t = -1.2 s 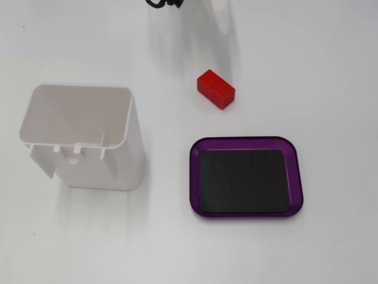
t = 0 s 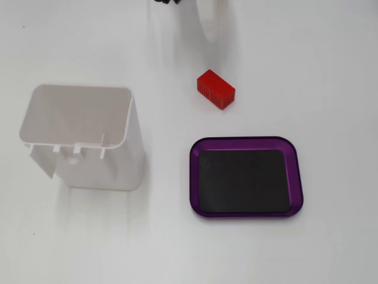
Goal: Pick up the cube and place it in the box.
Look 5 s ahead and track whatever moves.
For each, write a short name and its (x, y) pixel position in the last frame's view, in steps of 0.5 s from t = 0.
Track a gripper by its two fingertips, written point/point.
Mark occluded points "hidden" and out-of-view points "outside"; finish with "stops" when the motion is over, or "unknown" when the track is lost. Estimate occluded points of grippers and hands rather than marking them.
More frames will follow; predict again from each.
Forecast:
red block: (216, 89) (214, 91) (211, 93) (211, 94) (211, 94) (215, 89) (221, 64) (235, 87) (252, 123) (264, 158) (260, 182)
white robot gripper: (211, 40)/(221, 15) (198, 96)/(222, 69) (185, 106)/(213, 81) (189, 107)/(215, 82) (199, 110)/(222, 82) (211, 100)/(222, 82) (220, 75)/(226, 59) (237, 97)/(239, 81) (255, 132)/(253, 117) (269, 161)/(263, 145) (265, 162)/(260, 144)

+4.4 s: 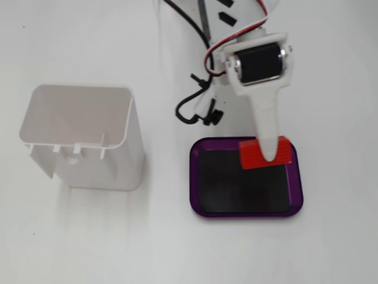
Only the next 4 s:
red block: (265, 153) (261, 177) (257, 197) stops
white robot gripper: (269, 160)/(264, 145) (265, 161)/(260, 144) (263, 145)/(258, 128) (268, 76)/(260, 66) outside outside (194, 43)/(194, 38) stops

